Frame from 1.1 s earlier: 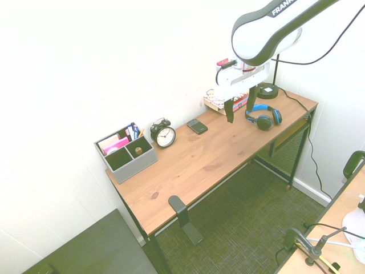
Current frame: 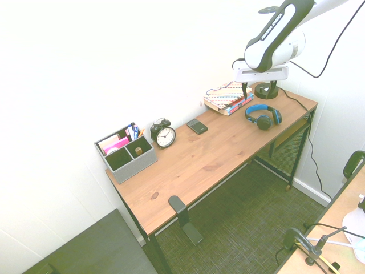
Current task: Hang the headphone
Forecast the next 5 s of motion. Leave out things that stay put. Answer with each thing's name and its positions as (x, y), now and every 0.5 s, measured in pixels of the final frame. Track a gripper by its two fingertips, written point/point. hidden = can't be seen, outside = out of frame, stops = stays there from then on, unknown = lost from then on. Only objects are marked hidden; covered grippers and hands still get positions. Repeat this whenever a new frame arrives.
black and blue headphones: (263, 116) (263, 116) (263, 116) (264, 116) (265, 116) (266, 113) (267, 104) (262, 104) (233, 140) (215, 176) (217, 213)
robot gripper: (246, 100)/(270, 96) (247, 106)/(266, 106) (243, 108)/(261, 108) (239, 109)/(256, 109) (245, 112)/(254, 112) (248, 113)/(252, 112) (247, 105)/(250, 104) (239, 107)/(242, 106) (207, 152)/(211, 151) (187, 193)/(191, 191) (191, 225)/(195, 223)

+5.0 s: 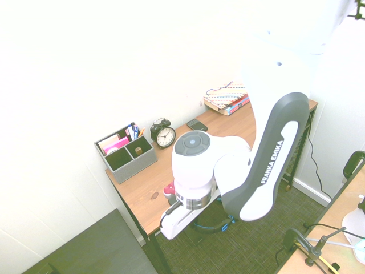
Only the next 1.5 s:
black and blue headphones: (217, 213) (212, 233) (211, 238) (209, 245)
robot gripper: (191, 225)/(195, 223) (187, 243)/(191, 240) (188, 245)/(192, 243) (184, 248)/(197, 240)

